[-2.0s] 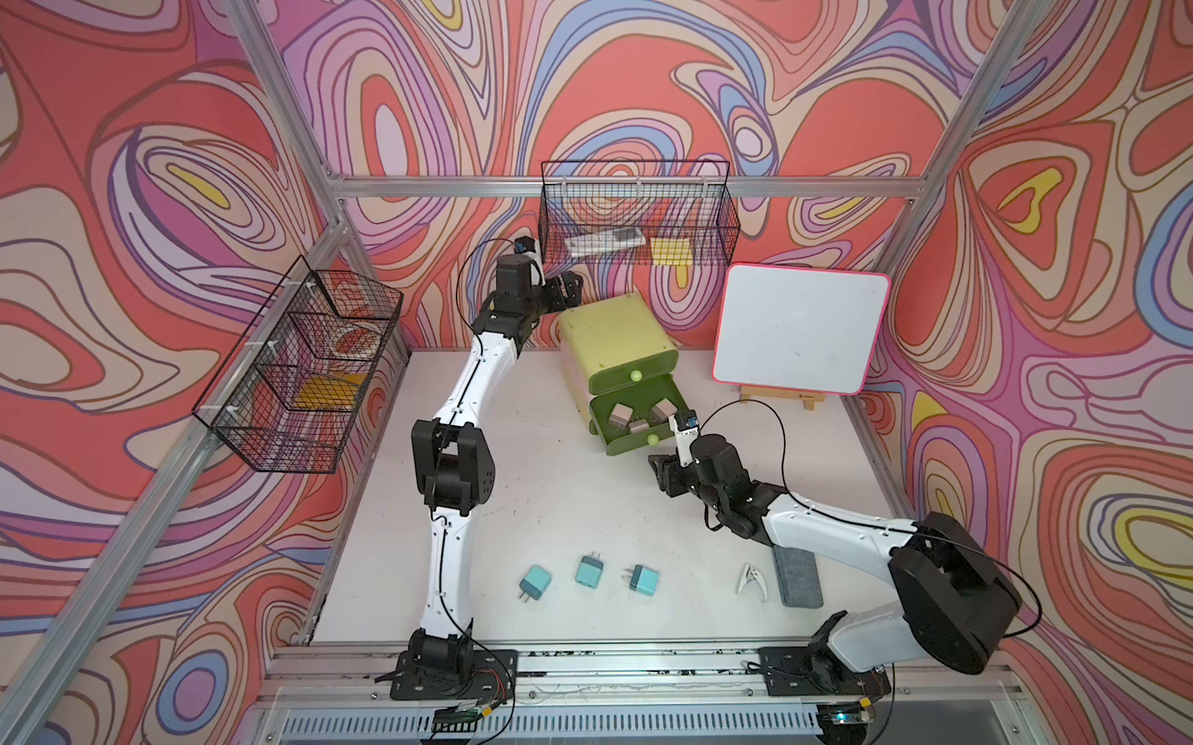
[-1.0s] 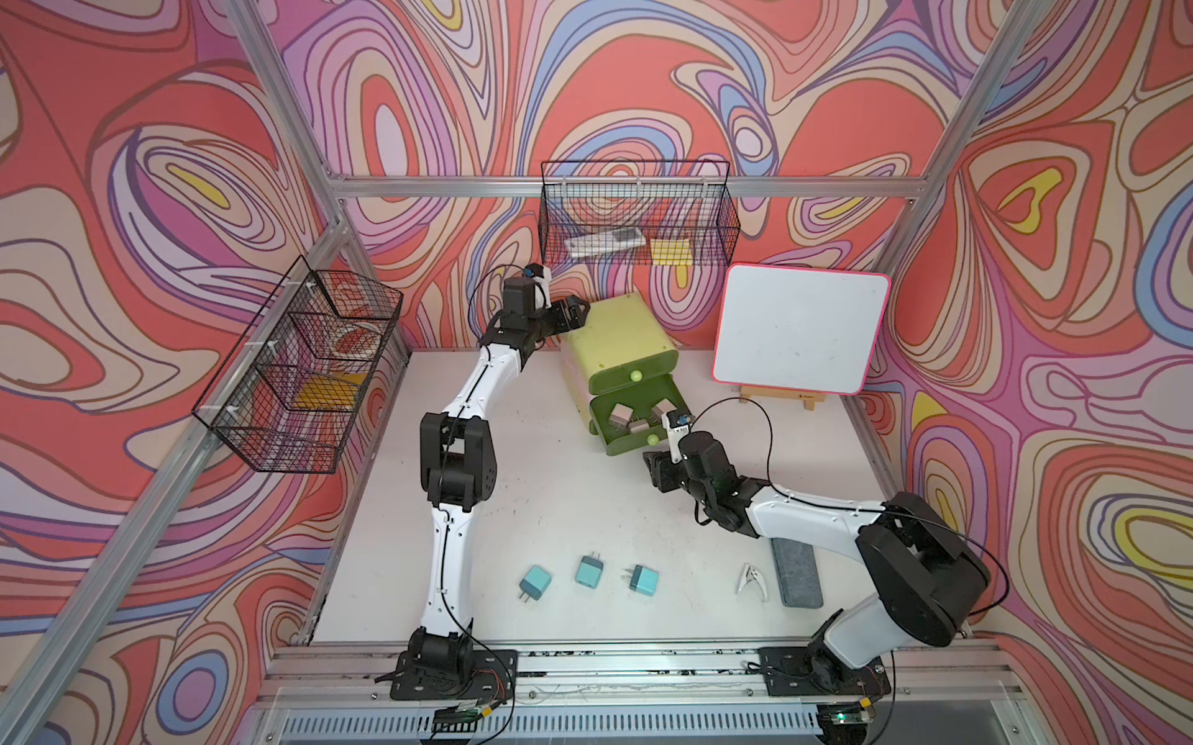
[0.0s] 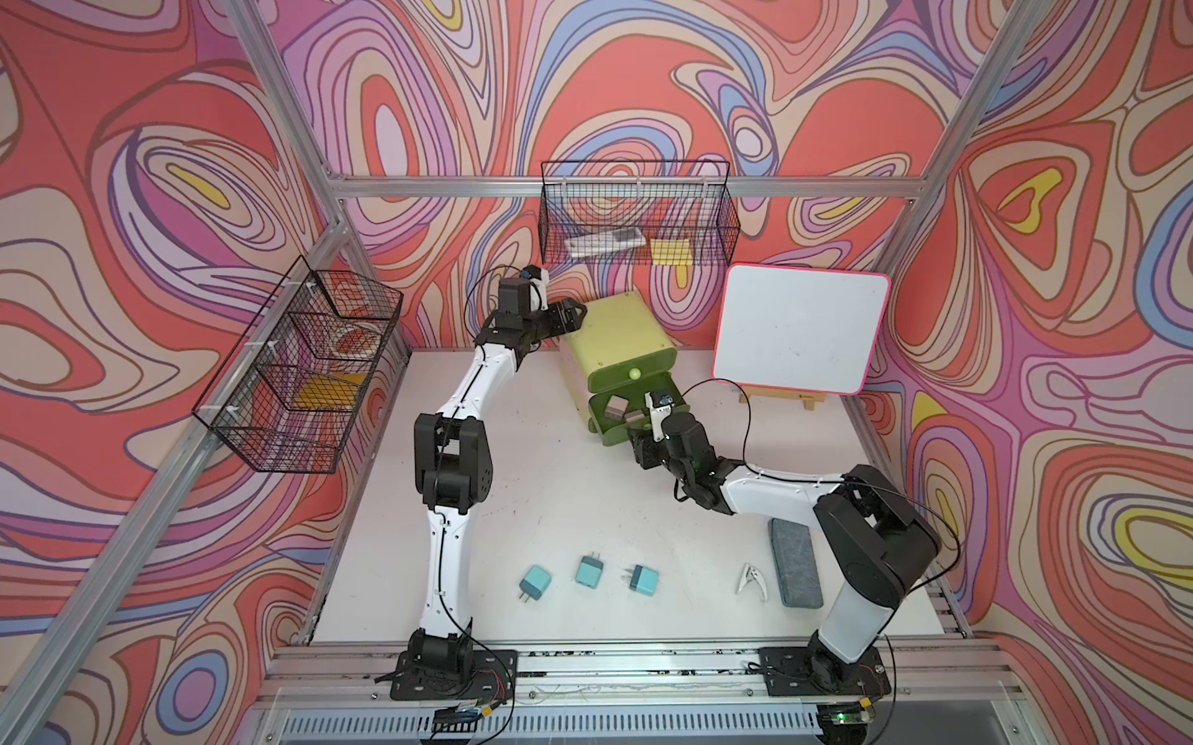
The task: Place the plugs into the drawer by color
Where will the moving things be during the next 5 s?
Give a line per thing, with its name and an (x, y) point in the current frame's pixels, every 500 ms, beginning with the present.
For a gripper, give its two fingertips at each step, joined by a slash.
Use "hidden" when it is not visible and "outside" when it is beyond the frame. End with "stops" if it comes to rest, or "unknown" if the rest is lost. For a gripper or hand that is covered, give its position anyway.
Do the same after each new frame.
green drawer with round knob: (634, 402) (626, 387) (619, 374) (617, 371) (617, 371) (617, 371) (617, 372) (618, 376) stops
left gripper: (583, 305)/(578, 328) (582, 309)/(577, 332) (582, 311)/(576, 333) (582, 311)/(576, 333) (582, 311)/(576, 333) (582, 311)/(576, 333) (581, 311)/(575, 334) (580, 312)/(574, 334) (578, 313)/(573, 335) (573, 304)/(569, 331) (589, 394)/(576, 425)
right gripper: (630, 436)/(639, 430) (621, 418)/(630, 412) (615, 405)/(624, 399) (620, 420)/(631, 413) (624, 422)/(634, 416) (625, 417)/(634, 411) (627, 415)/(634, 409) (627, 418)/(635, 413) (628, 422)/(635, 416) stops

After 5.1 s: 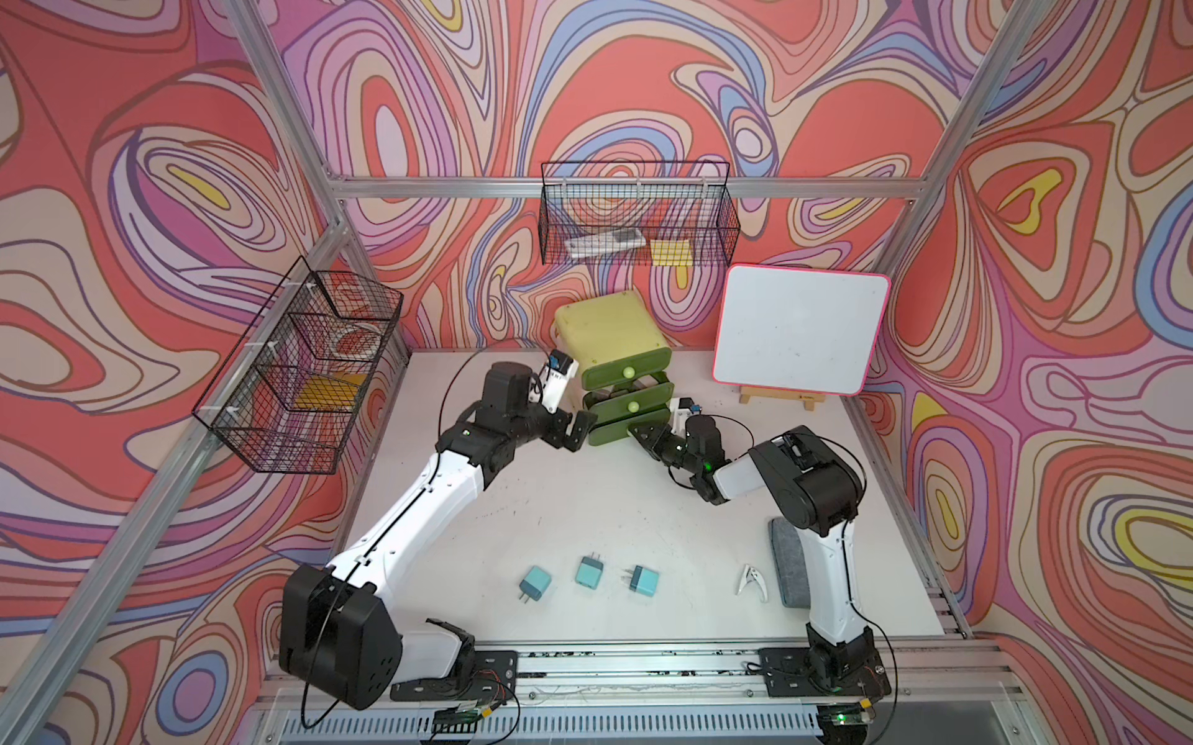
green drawer with round knob: (621, 404) (621, 407) (621, 408) (621, 408) (622, 410) (627, 418) (629, 425) stops
left gripper: (593, 417)/(578, 449) (591, 429)/(585, 460) (593, 430)/(589, 458) (595, 424)/(592, 449) (599, 409)/(598, 435) (600, 400)/(602, 428) (601, 386)/(602, 416) (602, 363)/(602, 394) (602, 335)/(601, 368) (598, 323)/(597, 356) (595, 321)/(595, 353)
right gripper: (632, 430)/(639, 425) (633, 433)/(641, 427) (634, 435)/(641, 429) (634, 435)/(641, 430) (634, 437)/(641, 431) (636, 443)/(643, 438) (638, 452)/(646, 446) (639, 460)/(647, 454) (642, 457)/(649, 451) (636, 502)/(650, 499) (630, 585)/(654, 596)

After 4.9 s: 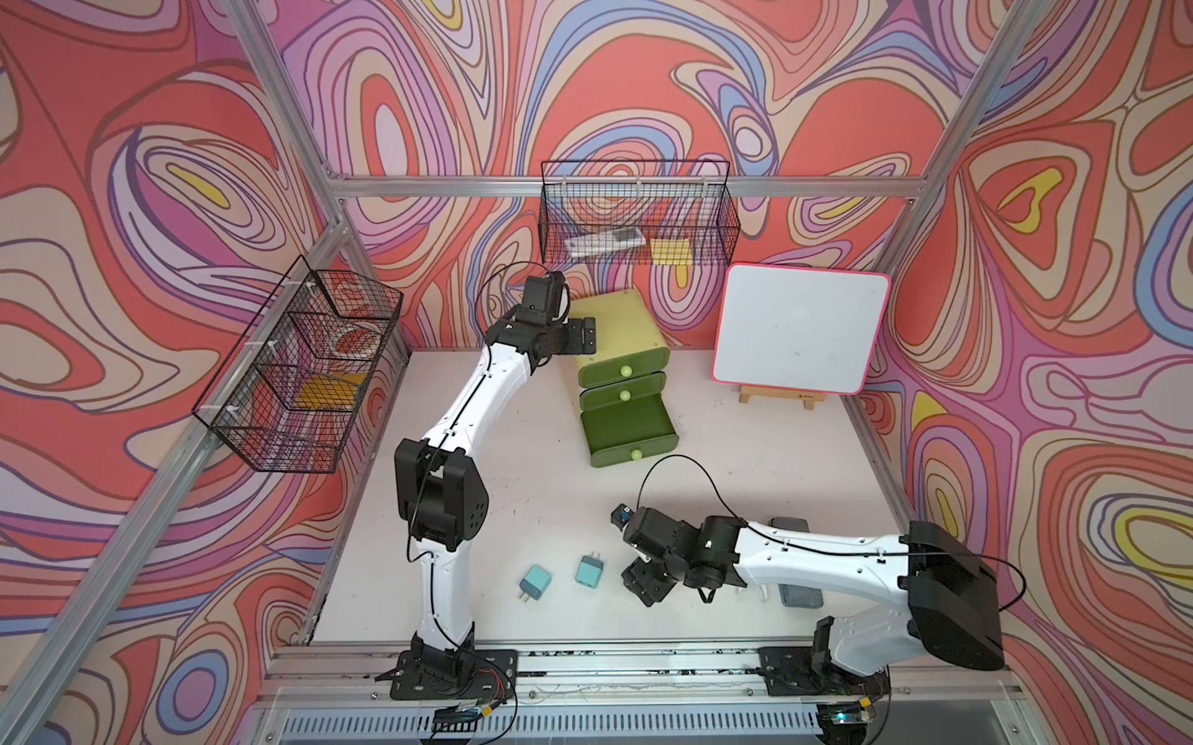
right gripper: (630, 585)/(654, 596) (628, 583)/(652, 600) (641, 477)/(658, 492) (641, 462)/(658, 472) (640, 446)/(658, 452) (639, 433)/(658, 435) (636, 445)/(652, 456) (583, 545)/(605, 564) (582, 572)/(604, 591) (593, 531)/(614, 544) (606, 479)/(626, 486)

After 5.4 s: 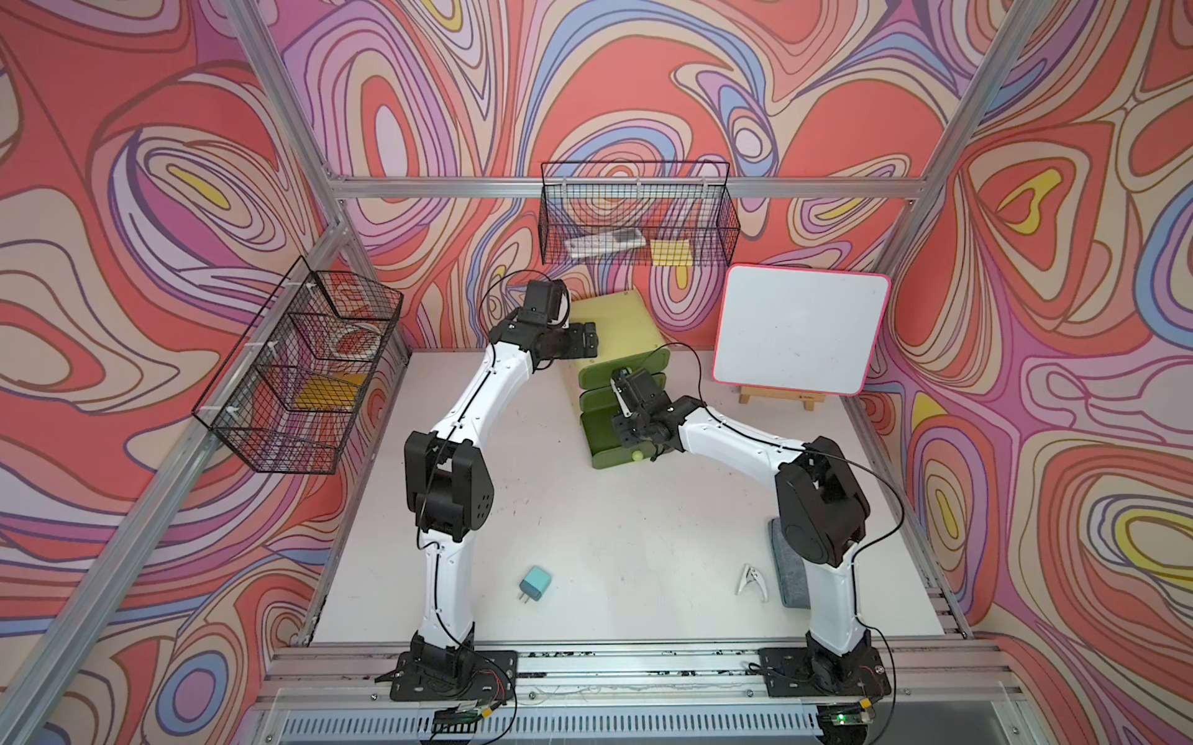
right gripper: (617, 438)/(636, 440) (615, 438)/(634, 440) (617, 439)/(635, 441) (600, 462)/(621, 471) (578, 491)/(603, 508) (554, 529)/(583, 550) (547, 550)/(575, 568) (541, 570)/(567, 586) (532, 583)/(559, 596) stops

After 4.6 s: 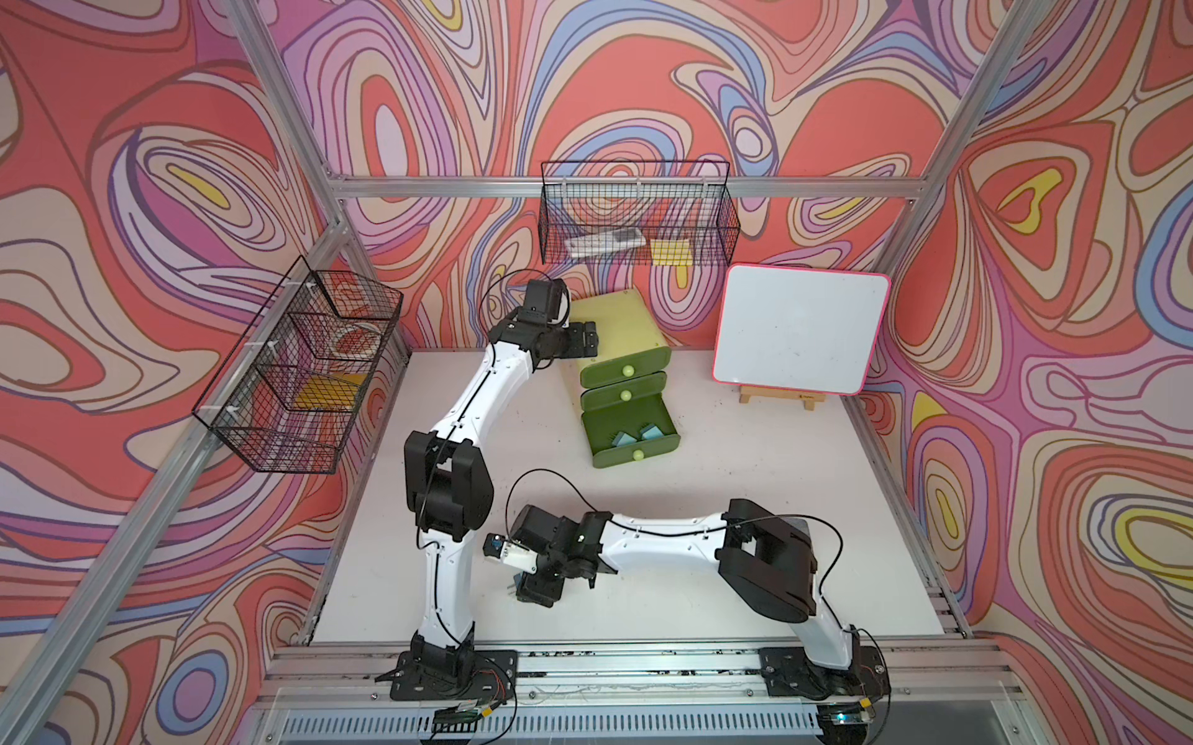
right gripper: (520, 592)/(548, 602) (530, 585)/(558, 596) (565, 519)/(588, 530) (596, 443)/(615, 449) (596, 434)/(613, 440) (591, 438)/(608, 443) (587, 440)/(606, 445) (639, 462)/(649, 484) (635, 466)/(645, 469) (631, 465)/(640, 462) (624, 458)/(634, 454)

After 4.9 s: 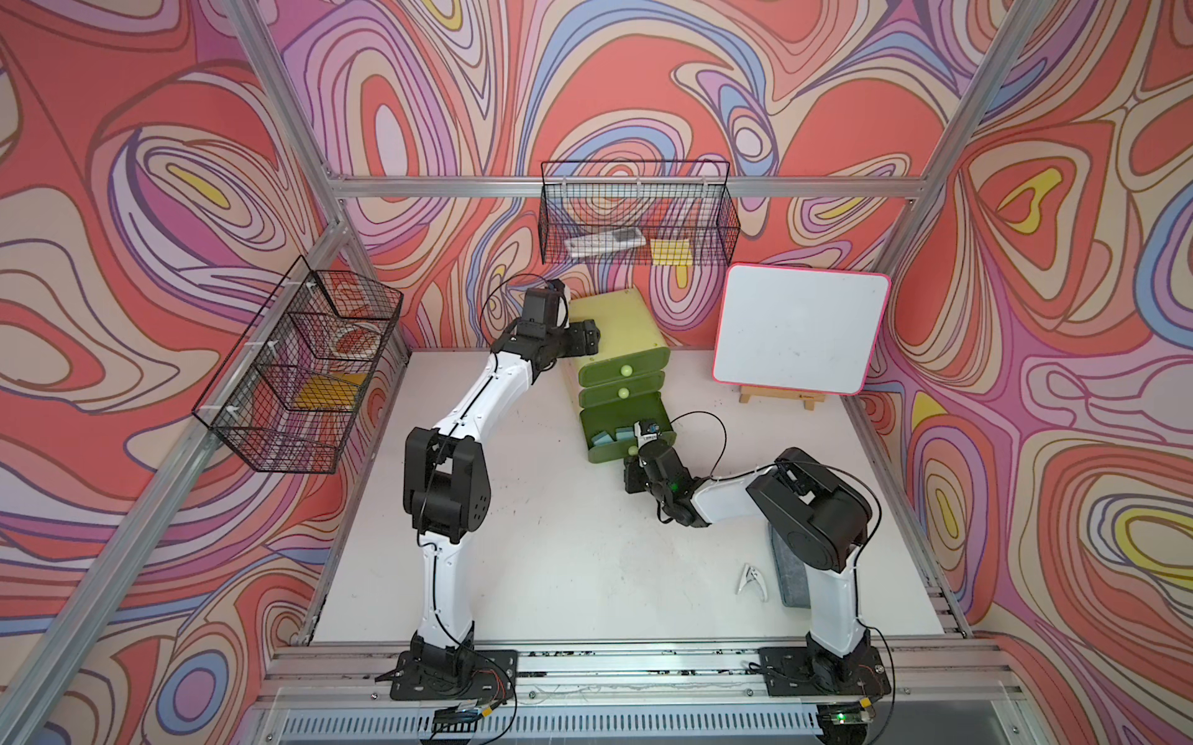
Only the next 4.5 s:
green drawer with round knob: (624, 423) (621, 406) (614, 391) stops
left gripper: (595, 322)/(596, 352) (595, 322)/(596, 352) (593, 325)/(595, 355) (590, 318)/(594, 347) (587, 304)/(593, 333) (585, 308)/(594, 334) (578, 349)/(583, 379) (551, 420)/(551, 457) (509, 465)/(509, 495) (509, 451)/(509, 484)
right gripper: (626, 462)/(636, 458) (617, 443)/(626, 438) (605, 427)/(616, 422) (616, 393)/(628, 394) (643, 345)/(656, 358) (652, 334)/(665, 351) (680, 362)/(690, 387) (724, 412)/(727, 449) (755, 445)/(751, 477) (757, 425)/(753, 456)

